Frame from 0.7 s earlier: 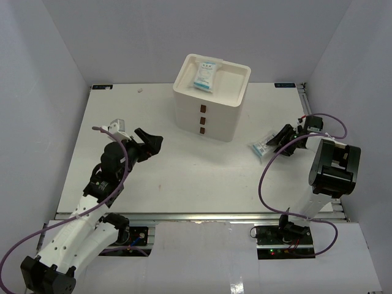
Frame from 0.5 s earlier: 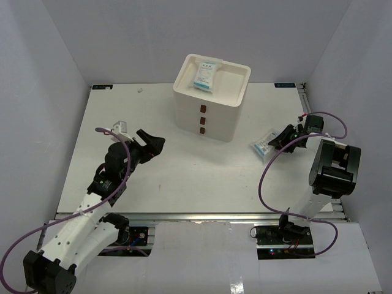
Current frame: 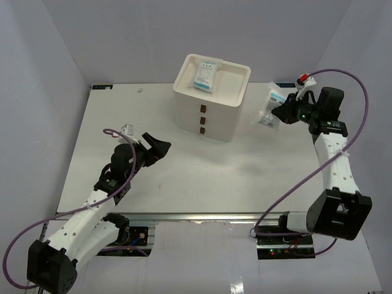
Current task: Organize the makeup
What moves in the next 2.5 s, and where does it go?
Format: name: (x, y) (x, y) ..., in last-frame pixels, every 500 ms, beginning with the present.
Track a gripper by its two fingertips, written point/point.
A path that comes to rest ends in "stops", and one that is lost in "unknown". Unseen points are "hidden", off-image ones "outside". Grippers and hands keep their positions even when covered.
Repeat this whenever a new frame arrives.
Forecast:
white and blue cotton pad packet: (272, 107) (239, 58) (227, 78) stops
robot's left gripper: (156, 151)/(169, 143) (161, 150)/(173, 144) (160, 151)/(172, 145) (158, 141)/(171, 138) (161, 121)/(176, 123) (164, 123)/(179, 126)
robot's right gripper: (273, 111)/(274, 111) (239, 63)/(240, 62) (228, 73)/(241, 67) (267, 92)/(284, 84) (282, 137)/(302, 134) (285, 134)/(307, 132)

